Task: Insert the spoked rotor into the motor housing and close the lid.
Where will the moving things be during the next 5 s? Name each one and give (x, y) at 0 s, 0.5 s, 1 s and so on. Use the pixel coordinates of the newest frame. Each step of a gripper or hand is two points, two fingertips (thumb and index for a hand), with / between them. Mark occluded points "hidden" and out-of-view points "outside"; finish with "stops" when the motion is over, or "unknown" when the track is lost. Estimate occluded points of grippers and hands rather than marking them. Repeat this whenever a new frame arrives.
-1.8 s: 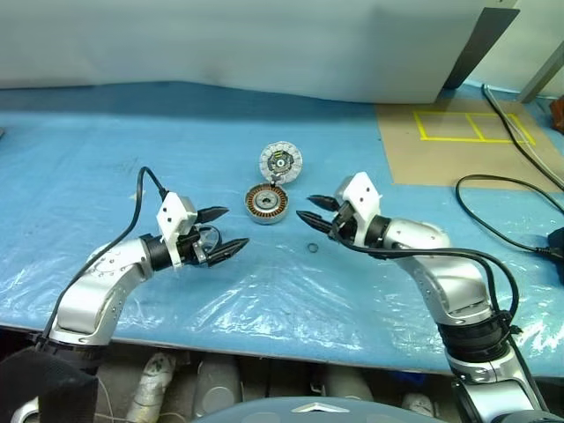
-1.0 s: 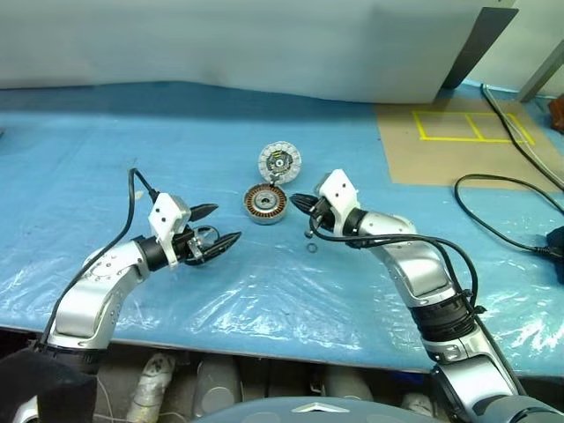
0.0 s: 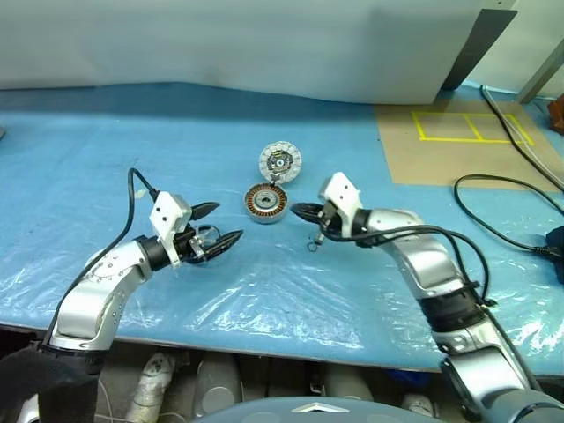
left gripper: (220, 204)/(244, 230) (228, 206)/(251, 234) (236, 209)/(259, 238) (242, 211)/(264, 242) (234, 220)/(256, 251) (232, 223)/(254, 255) (232, 223)/(255, 255) (232, 220)/(254, 252) (232, 218)/(253, 250) (235, 221)/(256, 253) (237, 222)/(257, 254)
right gripper: (291, 207)/(290, 210) (303, 209)/(297, 222) (316, 211)/(304, 235) (324, 209)/(307, 241) (321, 216)/(305, 250) (320, 217)/(305, 252) (317, 215)/(302, 250) (316, 214)/(301, 249) (321, 213)/(306, 247) stops
human hand on the left: outside outside outside (9, 284)/(20, 295) outside outside outside outside outside (67, 291)/(97, 292) (74, 288)/(100, 292)

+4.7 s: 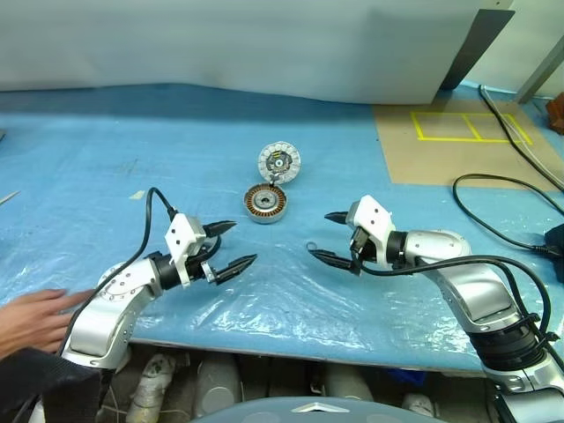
left gripper: (237, 223)/(257, 255) (236, 222)/(256, 254) (235, 221)/(255, 254) (234, 223)/(253, 256) (233, 226)/(251, 259) (236, 222)/(254, 255) (241, 221)/(260, 253) (229, 213)/(255, 239) (227, 203)/(249, 232) (230, 206)/(251, 236) (229, 213)/(251, 243)
right gripper: (323, 216)/(308, 250) (323, 217)/(308, 251) (323, 219)/(307, 252) (324, 217)/(307, 250) (324, 214)/(307, 248) (324, 213)/(306, 246) (324, 211)/(306, 244) (321, 211)/(304, 245) (322, 209)/(305, 242) (316, 208)/(301, 243) (299, 205)/(289, 241)
human hand on the left: (67, 291)/(97, 292) (79, 286)/(101, 292) (91, 281)/(106, 293) (92, 280)/(106, 292) (93, 279)/(106, 291) (92, 280)/(105, 291) (89, 282)/(105, 292) outside outside outside outside
human hand on the right: outside outside (305, 166)/(317, 162) (301, 180)/(315, 189) (291, 185)/(306, 194) (209, 188)/(222, 192) (11, 201)/(17, 194) outside outside outside outside

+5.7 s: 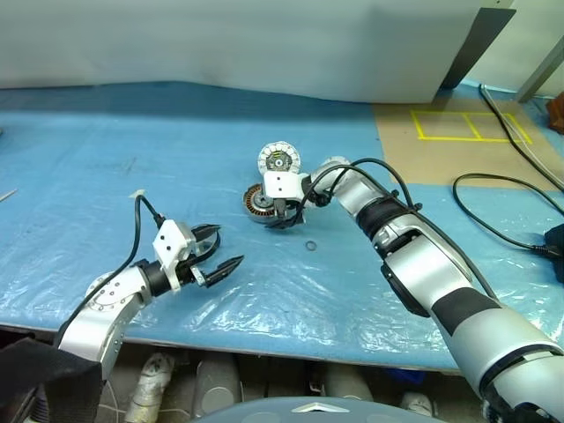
motor housing with copper coils: (265, 204) (265, 204) (264, 203) (262, 203) (263, 217) (264, 244) stops
round lid with circuit board: (279, 161) (278, 161) (277, 160) (275, 161) (269, 173) (261, 196) stops
small dark ring washer: (309, 245) (309, 245) (309, 245) (309, 245) (309, 245) hidden hidden (309, 245) (309, 245) (310, 244) (300, 236)
left gripper: (221, 226)/(244, 256) (222, 225)/(246, 254) (224, 225)/(248, 254) (227, 227)/(251, 256) (229, 229)/(253, 258) (230, 230)/(252, 260) (232, 231)/(253, 262) (235, 230)/(254, 262) (238, 227)/(256, 260) stops
right gripper: (267, 196)/(264, 226) (268, 197)/(267, 228) (268, 198)/(267, 229) (266, 201)/(268, 227) (266, 215)/(271, 234) (267, 240)/(278, 260) (290, 223)/(294, 253) (310, 217)/(305, 250) (315, 227)/(303, 252) (310, 233)/(302, 250) (300, 230)/(296, 240)

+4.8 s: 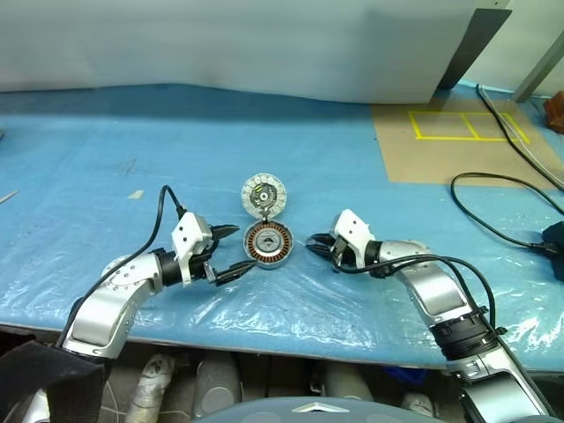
small dark ring washer: (310, 242) (285, 226) (274, 232) (269, 237) stops
left gripper: (240, 227)/(257, 261) (240, 229)/(258, 263) (238, 234)/(256, 268) (237, 238)/(254, 273) (237, 238)/(254, 272) (239, 235)/(256, 270) (239, 234)/(257, 269) (239, 234)/(256, 269) (238, 236)/(256, 270) stops
right gripper: (310, 237)/(305, 246) (285, 220)/(282, 230) (273, 226)/(270, 236) (268, 231)/(265, 241) (266, 231)/(264, 244) (267, 226)/(264, 246) (260, 225)/(259, 236) (254, 226)/(254, 228) (257, 227)/(258, 229) (261, 227)/(261, 230) (263, 233)/(264, 235)

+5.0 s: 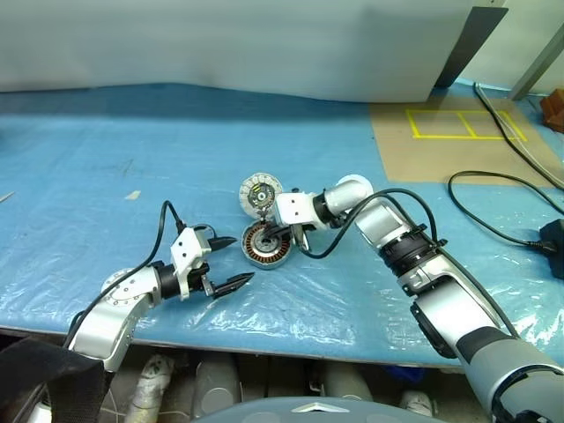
round lid with circuit board: (263, 196) (263, 196) (263, 196) (263, 196) (263, 196) (264, 196) (270, 197) stops
left gripper: (237, 240)/(255, 272) (239, 240)/(257, 273) (241, 236)/(259, 271) (233, 236)/(251, 269) (216, 226)/(234, 259) (182, 206)/(193, 242) (208, 214)/(197, 254) (210, 223)/(194, 260) (212, 225)/(196, 262) (219, 216)/(200, 250) (211, 226)/(202, 249)
right gripper: (263, 233)/(264, 235) (264, 240)/(265, 242) (255, 231)/(256, 234) (262, 237)/(262, 240) (264, 223)/(264, 226) (295, 223)/(295, 225) (303, 223)/(303, 226) (304, 231)/(304, 234) stops

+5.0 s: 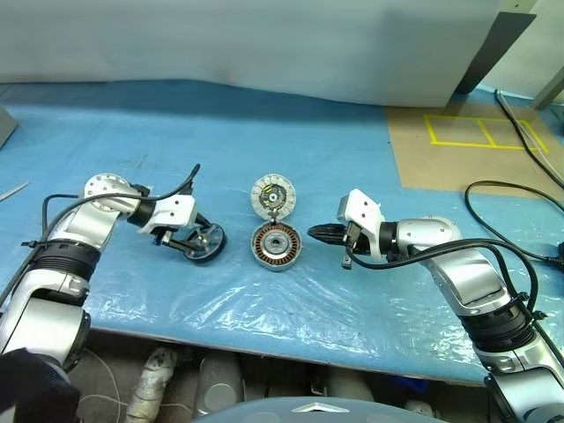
spoked rotor: (204, 243) (207, 244) (210, 244) (244, 228) (271, 239) (273, 239) (274, 235) (274, 239) (276, 243) stops
left gripper: (211, 226)/(202, 249) (211, 229)/(203, 249) (212, 231)/(205, 249) (241, 217)/(236, 235) (270, 228)/(265, 246) (275, 229)/(269, 246) (273, 223)/(267, 240) (273, 205)/(267, 230) (266, 180)/(266, 215) (246, 178)/(257, 209) (247, 181)/(258, 211)
right gripper: (308, 231)/(308, 234) (308, 230)/(308, 232) (308, 229)/(308, 231) (312, 221)/(312, 223) (318, 217)/(318, 220) (322, 223)/(322, 225) (322, 221)/(322, 224) (314, 221)/(314, 223) (296, 223)/(296, 225) (263, 233)/(263, 236) (267, 235)/(267, 238)

